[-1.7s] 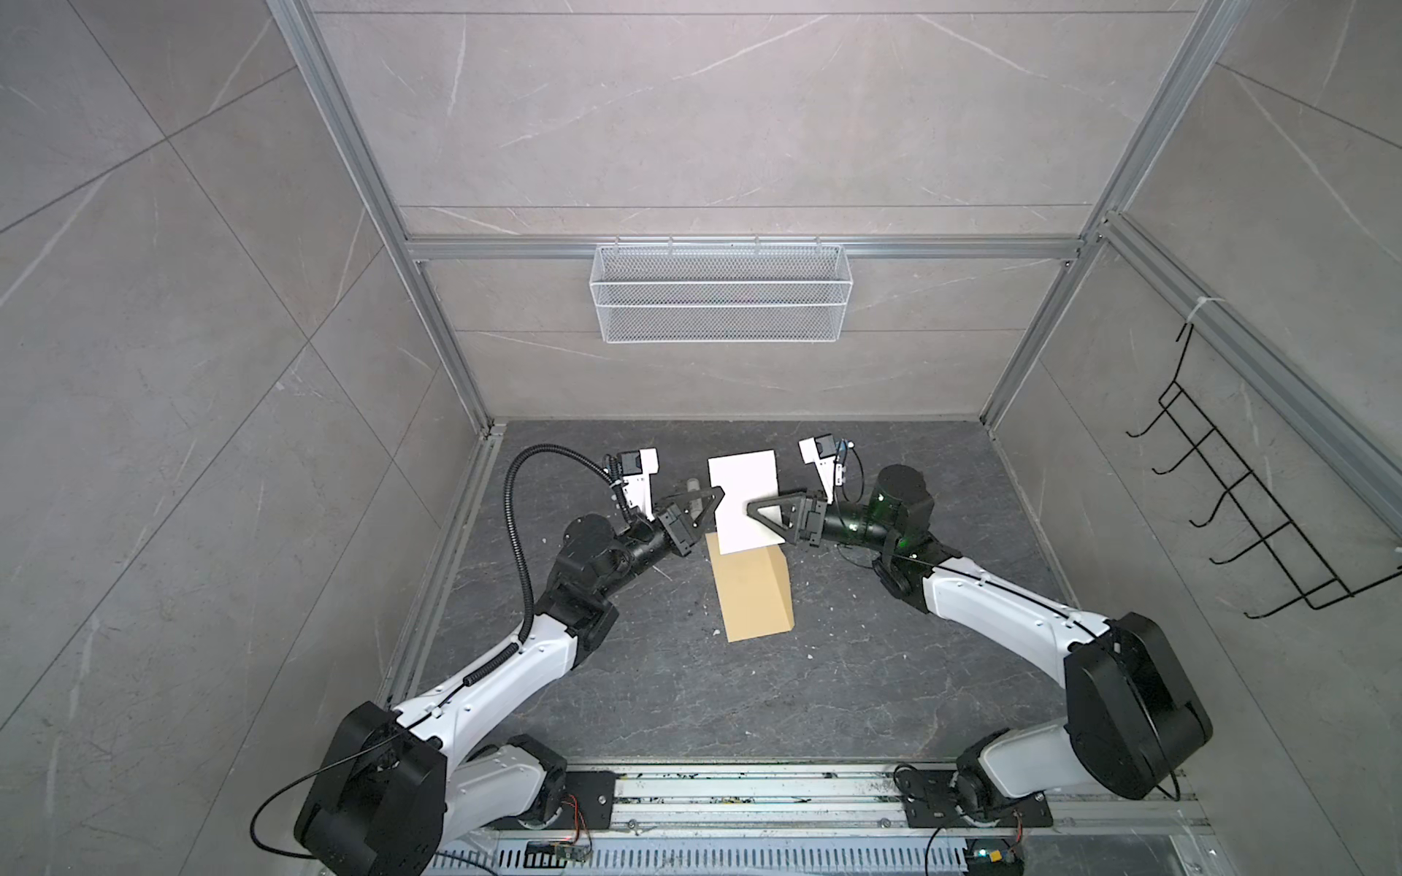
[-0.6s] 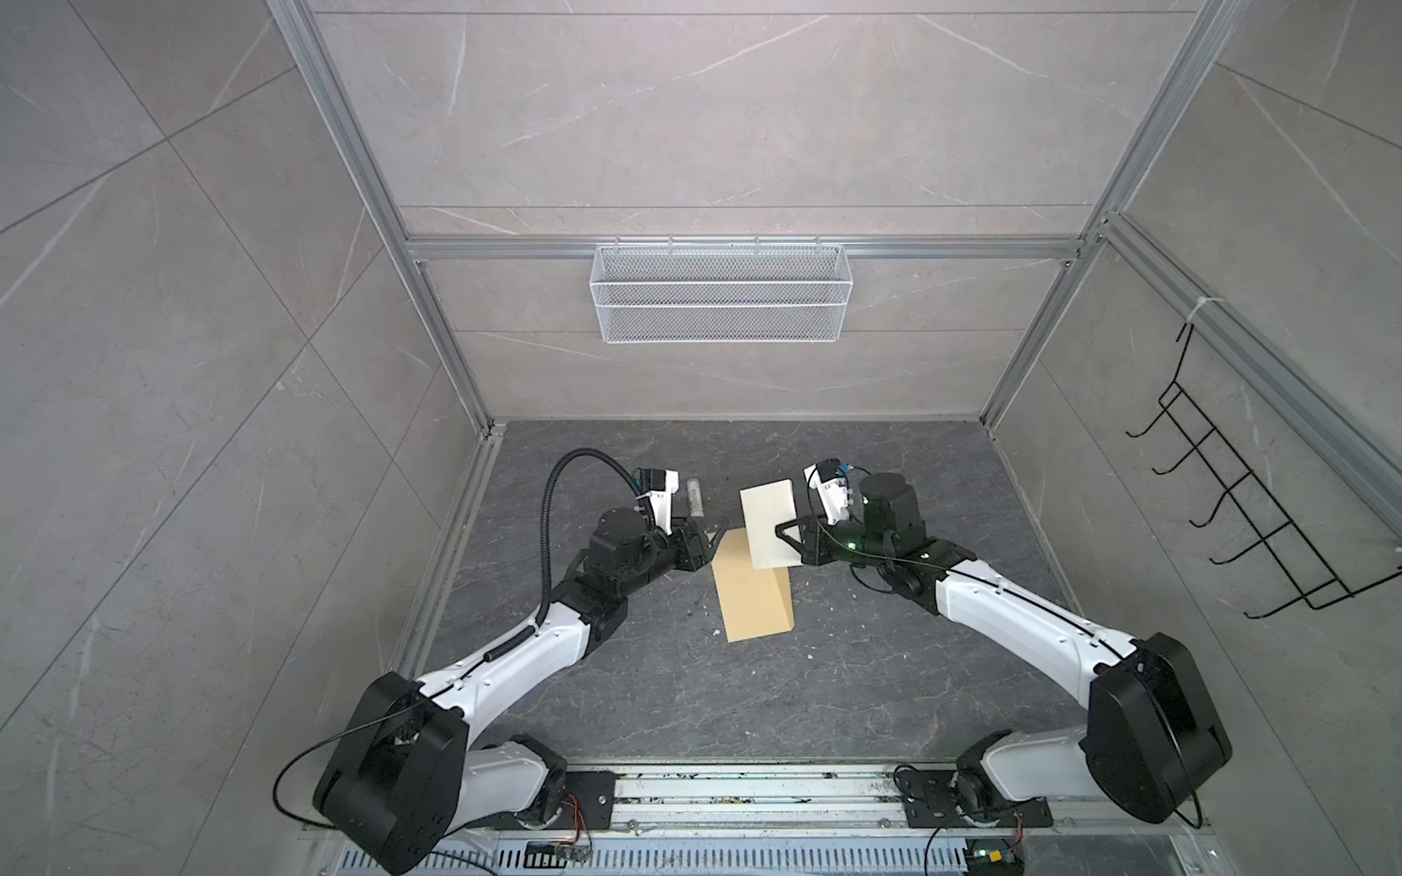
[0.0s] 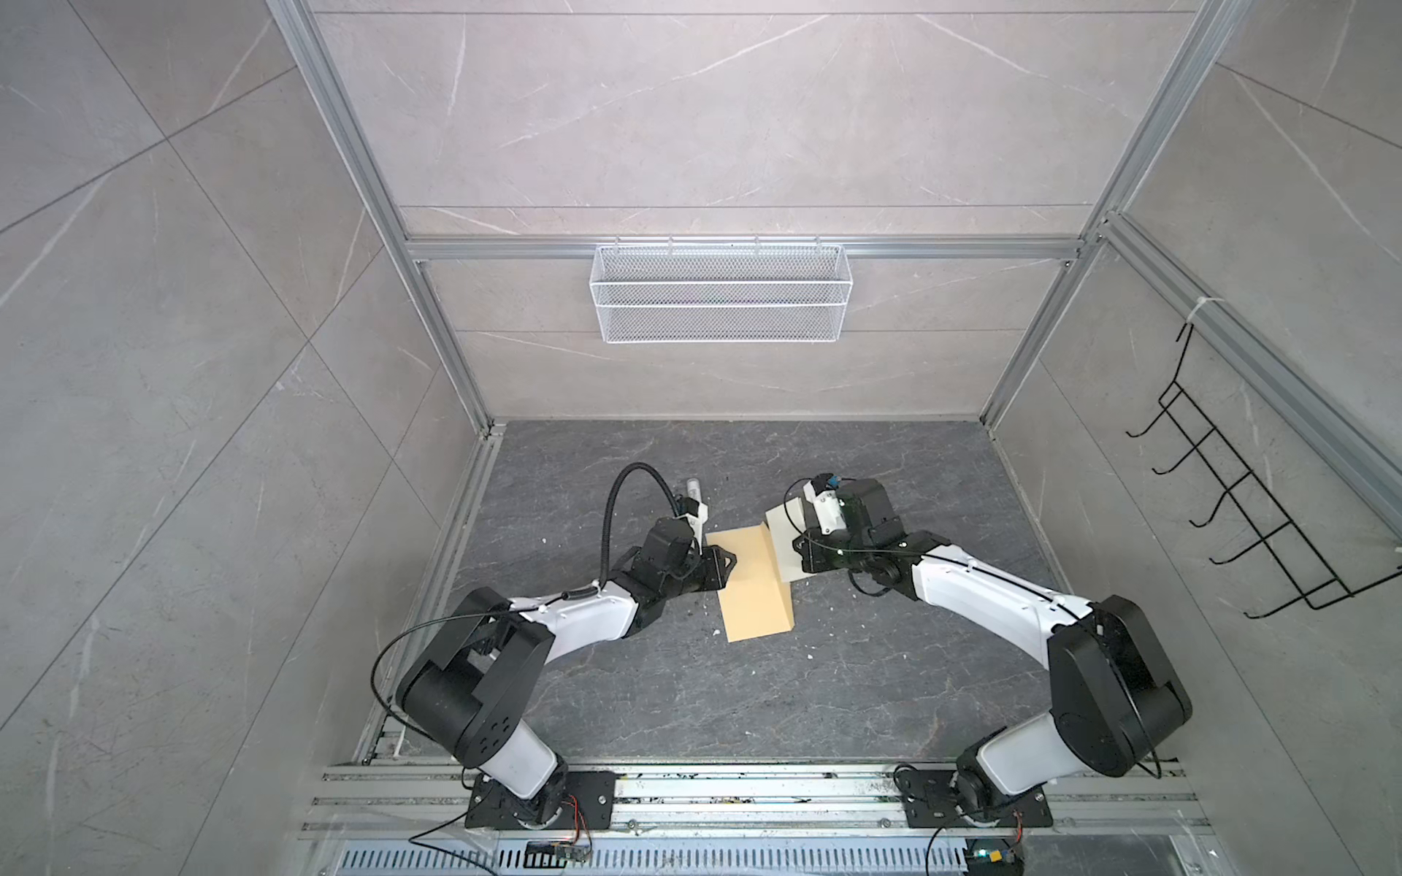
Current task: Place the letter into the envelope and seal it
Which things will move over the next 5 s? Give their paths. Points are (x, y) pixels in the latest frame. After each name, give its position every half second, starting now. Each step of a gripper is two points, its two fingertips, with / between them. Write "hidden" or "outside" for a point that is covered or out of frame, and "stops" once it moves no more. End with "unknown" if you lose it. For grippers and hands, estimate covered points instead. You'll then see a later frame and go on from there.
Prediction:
white letter: (793, 541) (794, 545) (795, 549) (795, 552) (793, 554) (789, 556) (782, 558) (778, 563) stops
right gripper: (793, 543)/(795, 550) (796, 549)/(797, 557) (797, 553)/(797, 562) (795, 557)/(797, 566) (793, 558)/(795, 567) (786, 558)/(789, 567) (782, 561)/(784, 569) (780, 563)/(782, 572) (775, 564)/(777, 572) stops

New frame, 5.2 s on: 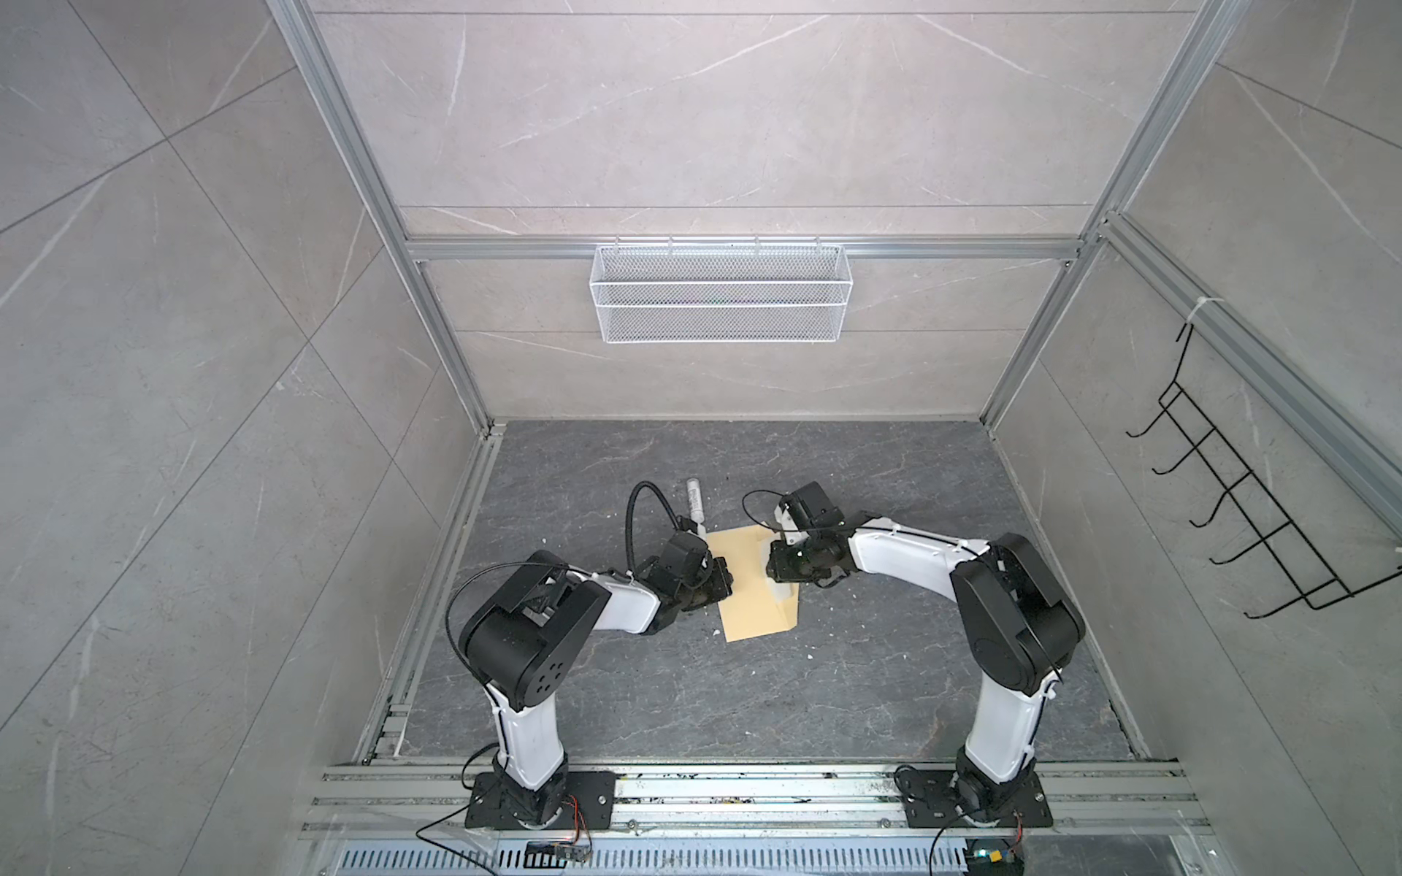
right gripper: (767, 565)/(769, 574) (770, 562)/(772, 571) (769, 560)/(772, 569) (766, 559)/(768, 568) (763, 560)/(766, 568) (761, 562)/(763, 571) (759, 563)/(761, 572) (753, 563)/(755, 572) (746, 563)/(749, 572) (743, 563)/(745, 570) (744, 540)/(751, 552)

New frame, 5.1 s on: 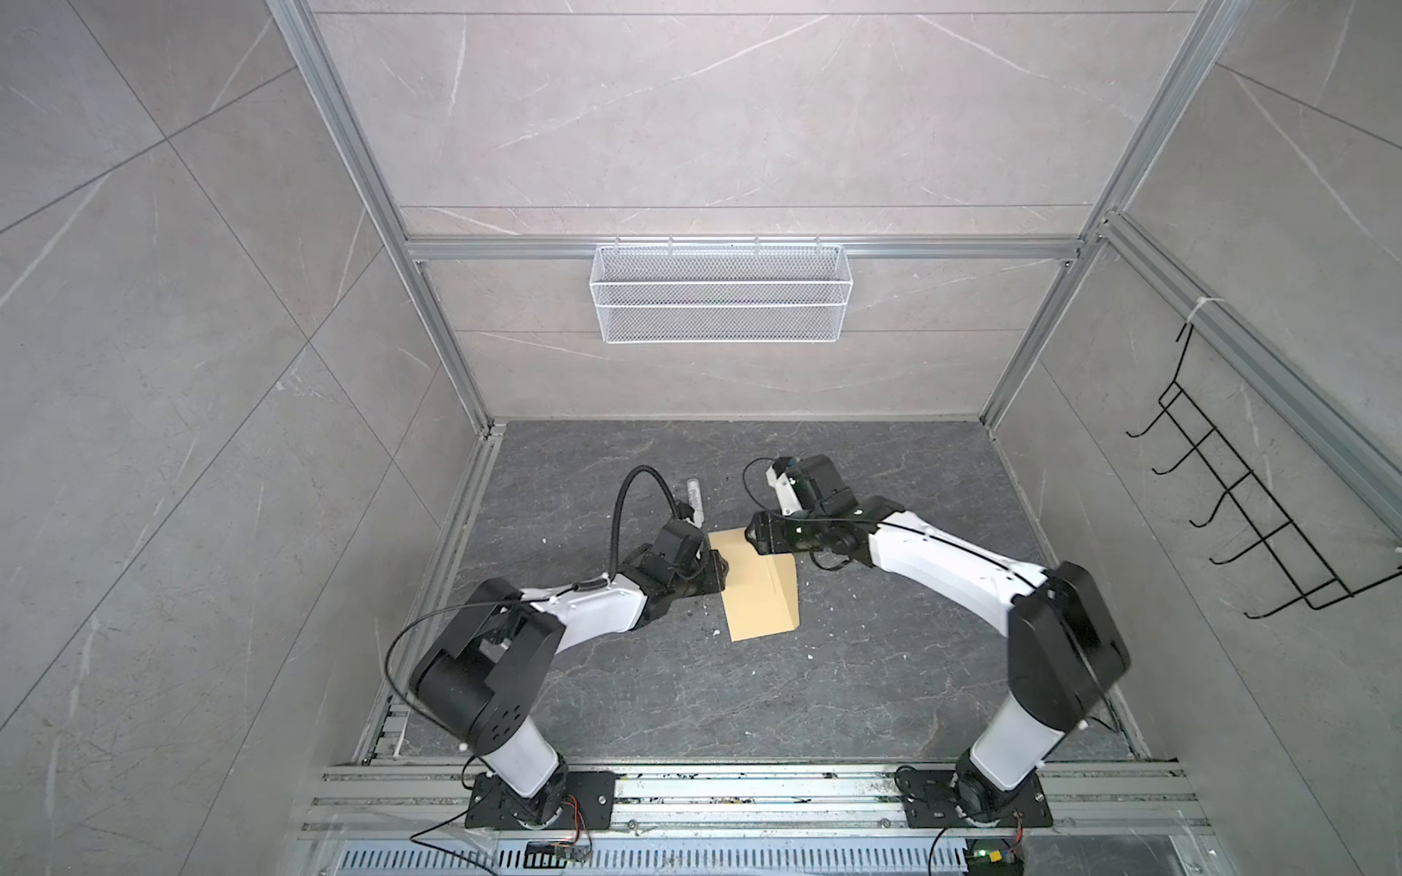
left gripper: (725, 565)/(721, 585) (708, 475)/(705, 502) (714, 459)/(701, 479) (720, 489)/(688, 495) (716, 500)/(685, 502) (714, 509)/(681, 509) (709, 512)/(682, 512) (705, 511)/(686, 511) stops
right gripper: (745, 532)/(754, 545) (775, 528)/(784, 547) (774, 551)/(782, 567) (778, 561)/(782, 574) (782, 565)/(784, 578) (786, 567)/(786, 576) (785, 565)/(785, 574) (779, 561)/(782, 571) (774, 558)/(782, 570) (778, 536)/(791, 555) (778, 513)/(803, 539)

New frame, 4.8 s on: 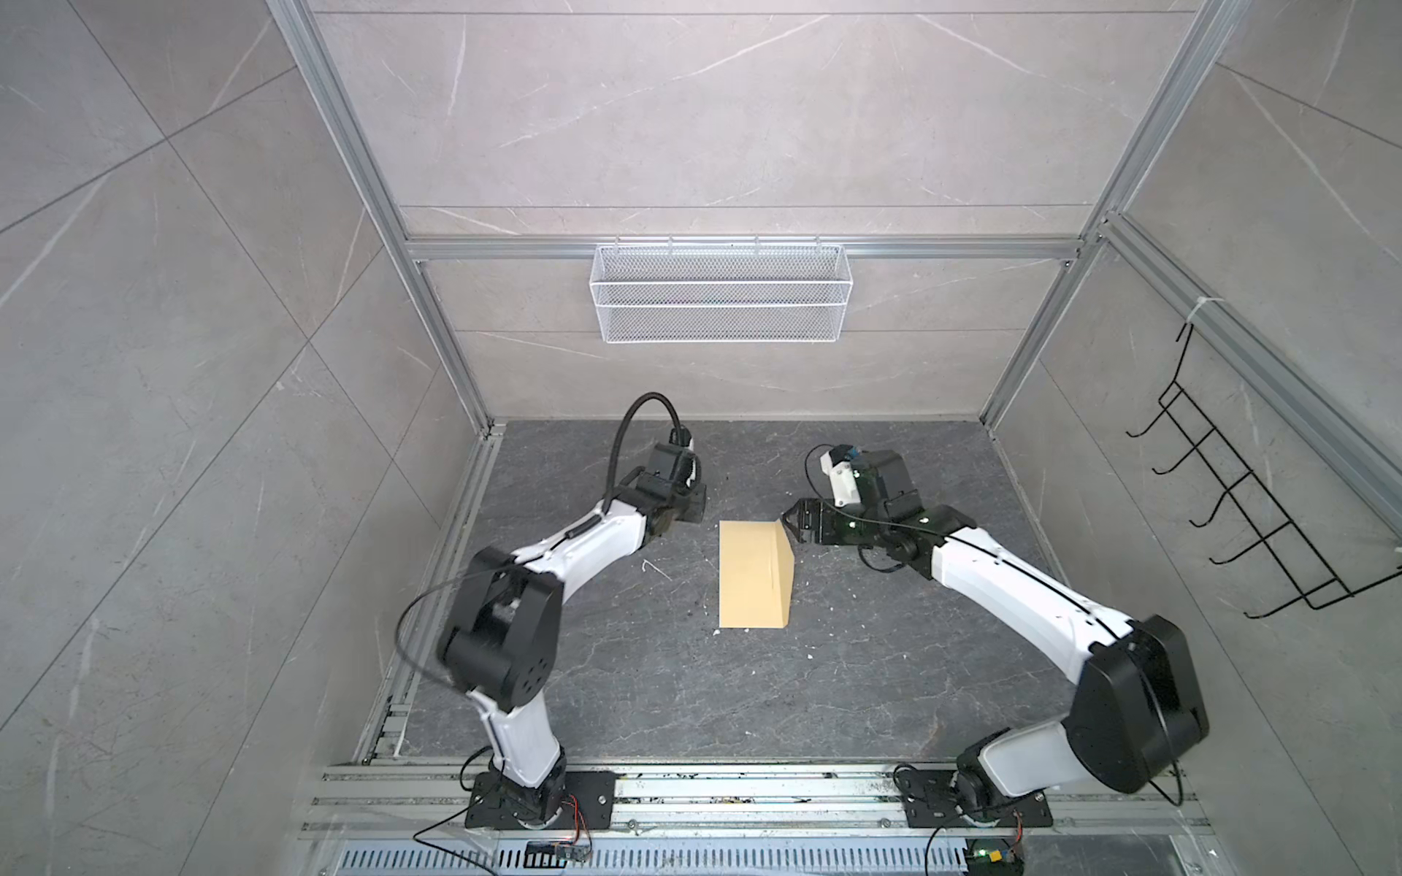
white glue stick: hidden (712, 512) (727, 536) (727, 543) stops
left gripper: (703, 512)/(688, 512) (716, 526)/(703, 519) (734, 546)/(719, 535) stops
right gripper: (782, 517)/(800, 541) (773, 508)/(806, 537) (742, 519)/(771, 542) (736, 519)/(757, 534) (736, 521)/(750, 532) (736, 521)/(747, 532) (736, 521)/(747, 532) (748, 519)/(759, 530) (789, 492)/(797, 501) (811, 499)/(820, 508) (813, 510)/(824, 516)

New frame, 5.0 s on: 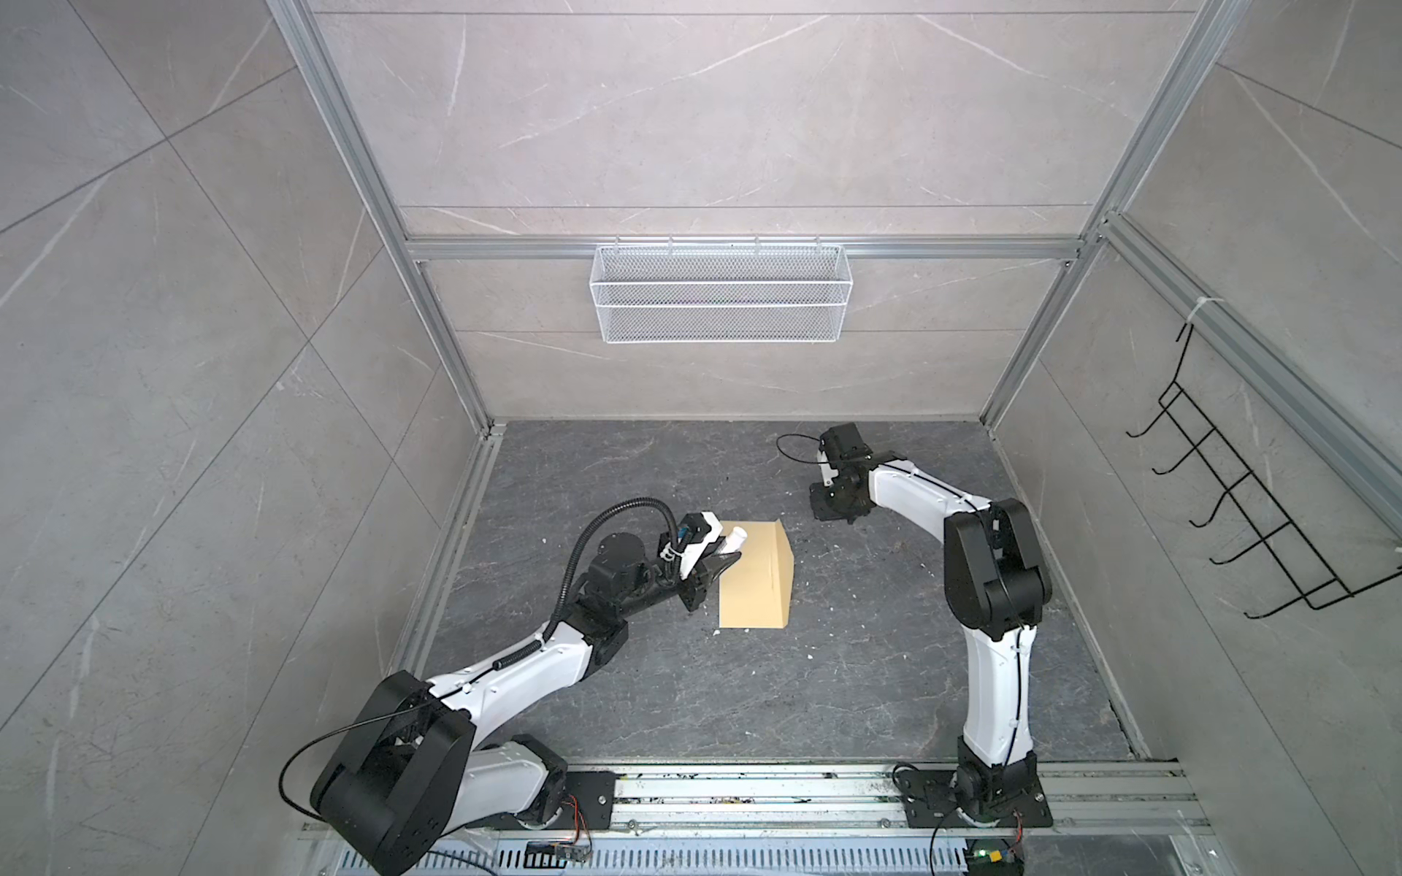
right gripper: (813, 510)/(824, 517) (813, 515)/(824, 521) (797, 513)/(819, 525) (748, 507)/(775, 538) (720, 510)/(751, 540) (719, 512)/(740, 530) (724, 529)/(740, 539) (725, 550)/(740, 557) (725, 554)/(740, 561) (718, 553)/(739, 564) (715, 548)/(740, 561)

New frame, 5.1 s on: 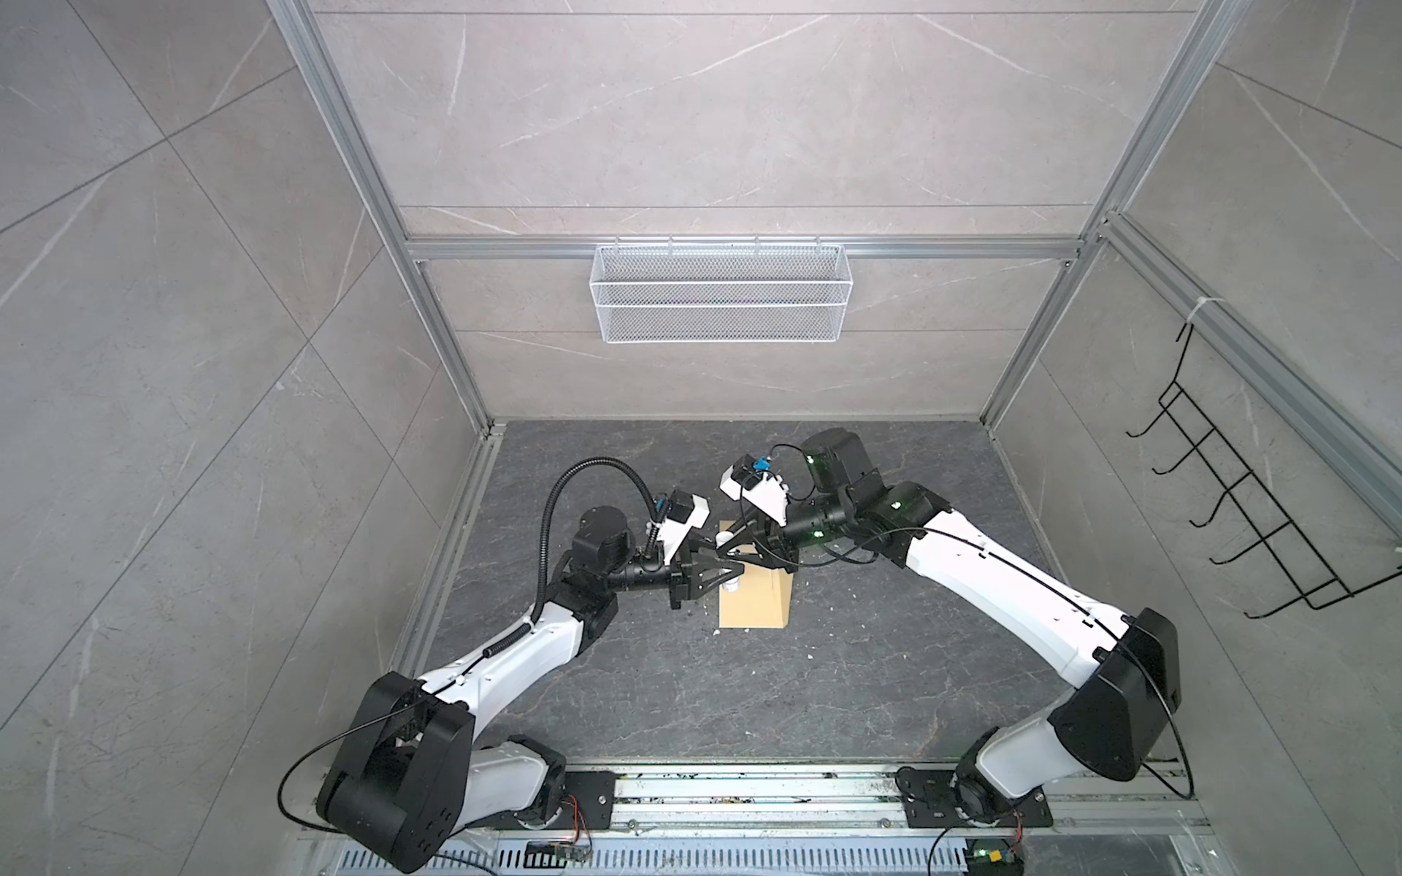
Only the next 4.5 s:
white glue stick: (729, 556) (714, 517) (703, 502) (701, 499) (701, 499) (701, 499) (701, 499) (701, 499) (708, 495) (705, 488)
left gripper: (743, 567)/(725, 556) (727, 521)/(719, 512) (714, 499)/(699, 502) (712, 497)/(697, 502) (712, 497)/(697, 502) (712, 497)/(697, 502) (712, 497)/(697, 502) (712, 497)/(697, 502) (721, 497)/(705, 493) (719, 491)/(705, 484)
right gripper: (714, 547)/(740, 561) (740, 545)/(773, 574) (712, 547)/(743, 510) (714, 534)/(738, 508) (714, 528)/(729, 512) (714, 525)/(727, 512) (712, 524)/(725, 511) (712, 523)/(725, 510) (719, 519)/(734, 510) (723, 512)/(732, 502)

